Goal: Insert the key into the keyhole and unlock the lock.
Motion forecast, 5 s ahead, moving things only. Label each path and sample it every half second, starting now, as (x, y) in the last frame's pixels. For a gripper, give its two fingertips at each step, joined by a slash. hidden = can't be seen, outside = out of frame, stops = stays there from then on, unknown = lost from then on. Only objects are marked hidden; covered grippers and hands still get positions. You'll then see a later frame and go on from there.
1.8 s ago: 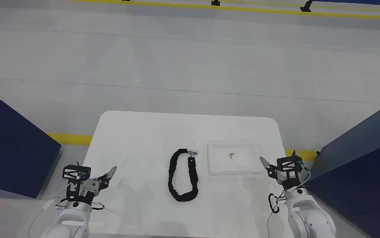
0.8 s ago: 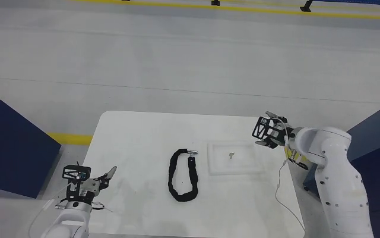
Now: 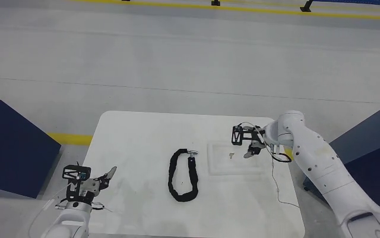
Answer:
robot's right gripper: (245, 159)/(247, 129) (236, 167)/(236, 138) (234, 170)/(234, 142) (232, 165)/(232, 148) (231, 161)/(231, 152) (229, 159)/(229, 154) (229, 158)/(229, 156) (231, 159)/(231, 158) (230, 156)/(230, 156) (228, 155)/(228, 155) (232, 156)/(232, 156)

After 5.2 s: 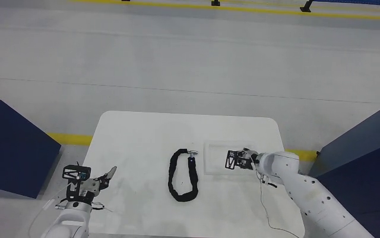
small metal key: (230, 159) (238, 158) (257, 160) (261, 163) (254, 173) stops
robot's left gripper: (78, 163)/(117, 168) (78, 163)/(117, 168) (78, 163)/(117, 168) (78, 163)/(117, 168) (78, 163)/(117, 168) (78, 163)/(117, 168) (112, 141)/(145, 159) (158, 133)/(180, 156) (168, 137)/(188, 160) stops
robot's right gripper: (233, 156)/(233, 156) (239, 159)/(239, 159) (261, 161)/(261, 160) (265, 163)/(265, 163) (257, 174)/(257, 174) stops

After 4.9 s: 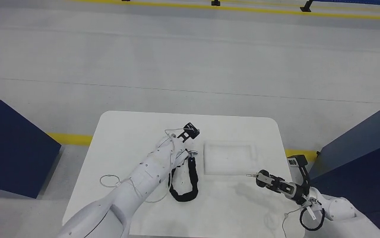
black chain lock with silver cylinder: (183, 175) (183, 175) (183, 176) (183, 176) (183, 176) (184, 176) (183, 171) (180, 161) (178, 155) (170, 154) (171, 155)
robot's left gripper: (170, 137)/(189, 158) (173, 144)/(185, 157) (178, 153)/(183, 159) (179, 150)/(185, 157) (180, 155)/(183, 159) (177, 156)/(183, 163) (178, 154)/(178, 154) (175, 136)/(176, 136) (175, 132)/(175, 132) (162, 140)/(163, 141) (167, 143)/(167, 143)

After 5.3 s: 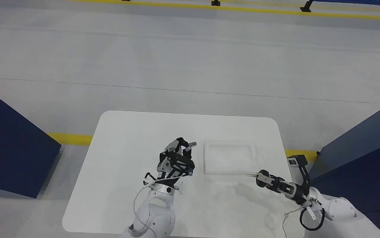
small metal key: (252, 176) (252, 176) (252, 176) (252, 176) (249, 177) (242, 179) (231, 177) (219, 171) (211, 167) stops
black chain lock with silver cylinder: (179, 154) (186, 155) (188, 156) (188, 159) (184, 159) (179, 158) (178, 161) (180, 167) (184, 170) (184, 169) (186, 172)
robot's left gripper: (177, 140)/(177, 141) (181, 138)/(182, 139) (181, 139)/(182, 139) (178, 141)/(179, 142) (177, 142)/(178, 143) (169, 140)/(170, 140) (167, 147)/(168, 147) (170, 153)/(171, 153) (174, 155)/(174, 156) (173, 155)/(174, 155) (176, 158)/(177, 158)
robot's right gripper: (256, 175)/(256, 175) (256, 175)/(256, 175) (256, 175)/(256, 175) (256, 175)/(256, 175) (256, 175)/(256, 175) (247, 179)/(246, 179) (234, 177)/(234, 177) (222, 171)/(222, 171) (214, 166)/(214, 166) stops

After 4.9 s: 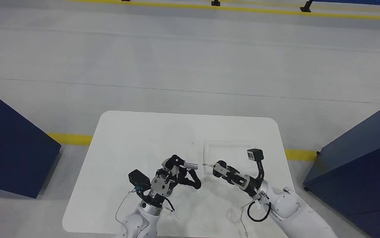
small metal key: (209, 165) (208, 167) (207, 168) (207, 168) (206, 168) (204, 167) (202, 166) (204, 167) (206, 167) (209, 171) (210, 173)
robot's right gripper: (213, 165)/(213, 165) (212, 167)/(212, 167) (212, 167)/(212, 167) (211, 169)/(211, 169) (209, 169)/(209, 169) (207, 167)/(207, 167) (207, 167)/(207, 167) (205, 168)/(205, 168) (209, 168)/(208, 168) (215, 174)/(215, 174) (214, 175)/(214, 175)

